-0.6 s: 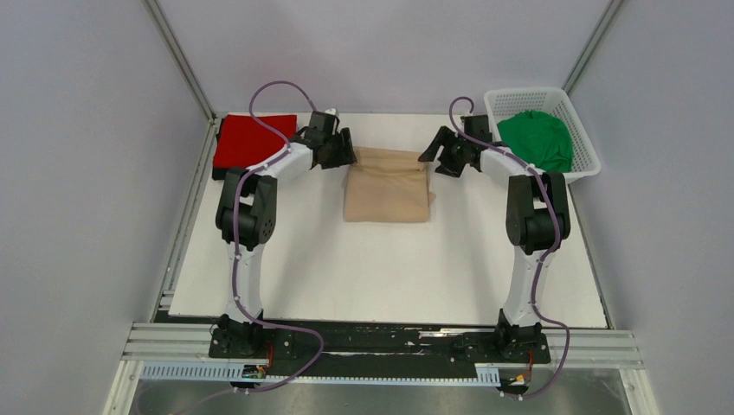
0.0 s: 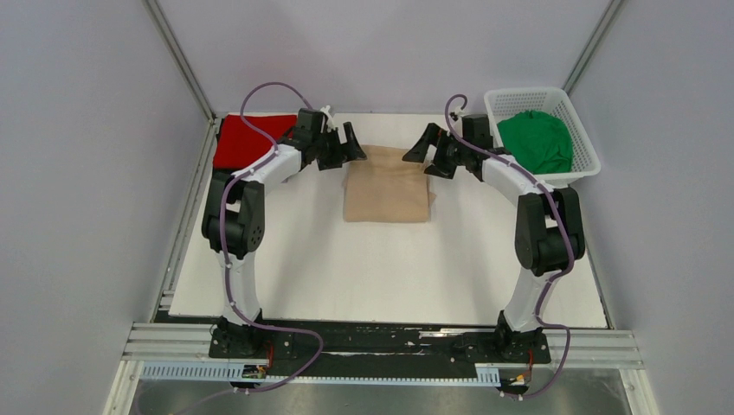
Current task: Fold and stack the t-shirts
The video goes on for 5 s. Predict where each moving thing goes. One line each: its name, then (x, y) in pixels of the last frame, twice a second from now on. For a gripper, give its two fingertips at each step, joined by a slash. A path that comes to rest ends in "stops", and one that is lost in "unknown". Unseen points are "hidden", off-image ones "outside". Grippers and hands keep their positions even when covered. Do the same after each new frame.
tan t-shirt: (388, 186) (389, 206) (390, 226) (392, 251) (392, 257) (392, 257) (394, 258) (392, 248) (346, 196) (298, 149) (280, 131)
robot's left gripper: (344, 165)/(367, 157) (356, 155)/(377, 146) (354, 168)/(375, 160) (349, 222)/(375, 218) (323, 210)/(352, 206) (331, 238)/(359, 233) (349, 258)/(375, 258) (369, 248)/(369, 248) (327, 195)/(327, 195) (290, 134)/(290, 134) (274, 116)/(274, 116)
robot's right gripper: (406, 157)/(427, 169) (400, 144)/(419, 157) (401, 157)/(419, 170) (400, 211)/(423, 223) (425, 198)/(450, 206) (452, 212)/(479, 224) (455, 213)/(482, 226) (459, 213)/(487, 226) (462, 213)/(491, 227) (465, 215)/(495, 230) (465, 220)/(496, 234)

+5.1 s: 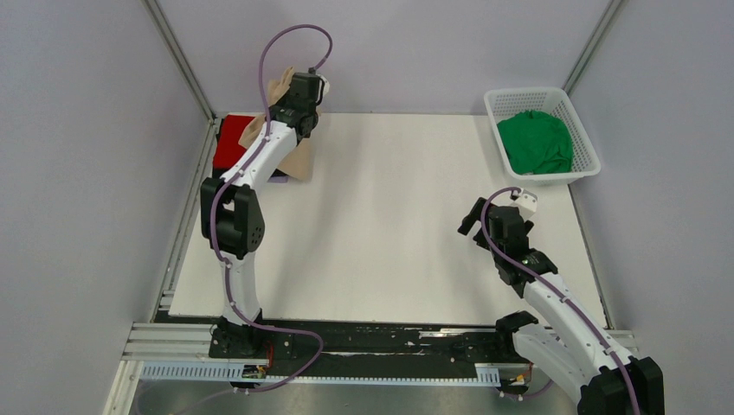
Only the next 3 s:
tan t-shirt: (279, 131) (272, 121) (268, 123) (262, 131) (255, 138) stops
robot's left gripper: (273, 111)/(273, 111) (266, 101)/(266, 101) (254, 101)/(254, 101) (226, 104)/(252, 118) (221, 103)/(253, 107) (275, 159)/(308, 155) (278, 211)/(308, 205)

